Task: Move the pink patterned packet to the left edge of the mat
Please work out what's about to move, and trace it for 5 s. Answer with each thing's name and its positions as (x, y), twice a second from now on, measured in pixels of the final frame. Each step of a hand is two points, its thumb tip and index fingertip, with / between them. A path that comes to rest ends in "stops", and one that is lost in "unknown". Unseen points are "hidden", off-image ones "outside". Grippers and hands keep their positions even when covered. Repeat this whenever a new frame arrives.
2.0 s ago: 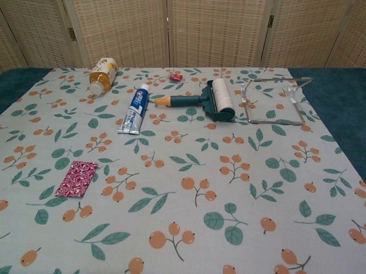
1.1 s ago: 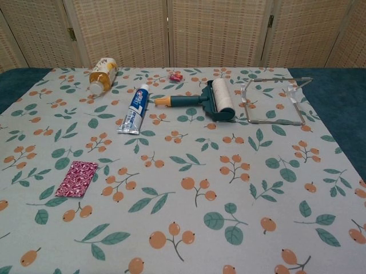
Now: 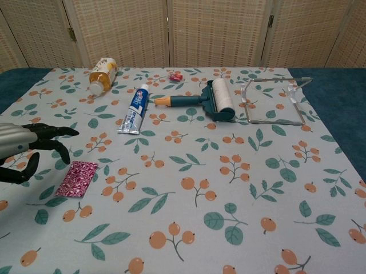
pink patterned packet: (77, 179) (77, 179) (67, 179) (52, 180) (28, 182) (23, 182) stops
pink patterned packet: hidden hidden hidden (61, 180) (55, 179) (54, 179) (54, 179) (48, 179) stops
left robot hand: (37, 153)/(68, 163) (53, 166)/(82, 175) (50, 169)/(79, 177) (34, 171)/(63, 179) (6, 169)/(37, 178) (21, 165)/(53, 173) (38, 169)/(68, 178) (32, 168)/(62, 176) (37, 171)/(67, 161) (47, 196)/(75, 152) (47, 197)/(74, 155)

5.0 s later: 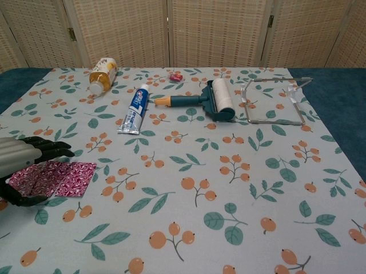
pink patterned packet: (21, 182) (19, 179) (15, 178) (16, 176) (18, 176) (15, 178) (7, 177) stops
pink patterned packet: (49, 179) (49, 172) (45, 162) (42, 161) stops
left robot hand: (47, 197)/(74, 155) (50, 189)/(73, 148) (51, 176)/(73, 138) (43, 177)/(64, 143) (27, 177)/(50, 164) (17, 181)/(40, 177) (3, 185)/(23, 183) (8, 188)/(31, 172) (44, 193)/(72, 154) (64, 197)/(87, 159) (64, 199)/(90, 161)

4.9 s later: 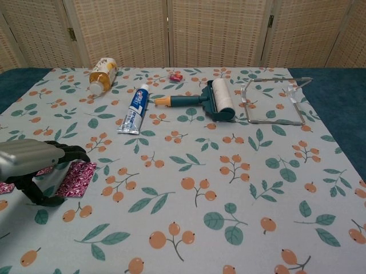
pink patterned packet: (77, 179) (78, 178) (43, 163) (5, 166) (4, 174) (5, 177) stops
left robot hand: (64, 200)/(90, 162) (66, 197)/(90, 160) (28, 180)/(52, 146) (0, 182)/(8, 150) (0, 191)/(11, 157) (0, 192)/(14, 156) (0, 176)/(23, 137) (21, 179)/(42, 141) (33, 181)/(53, 144) (33, 180)/(51, 146) (29, 174)/(48, 142)

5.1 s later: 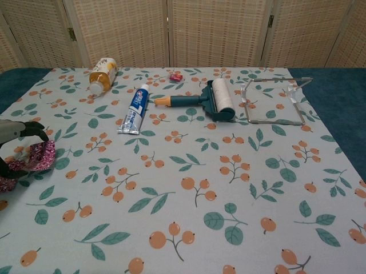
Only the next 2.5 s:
pink patterned packet: (40, 156) (10, 159) (3, 169) (5, 174) stops
left robot hand: (28, 172)/(47, 141) (7, 176)/(14, 144) (0, 186)/(8, 152) (0, 192)/(16, 156) (0, 191)/(14, 154) outside

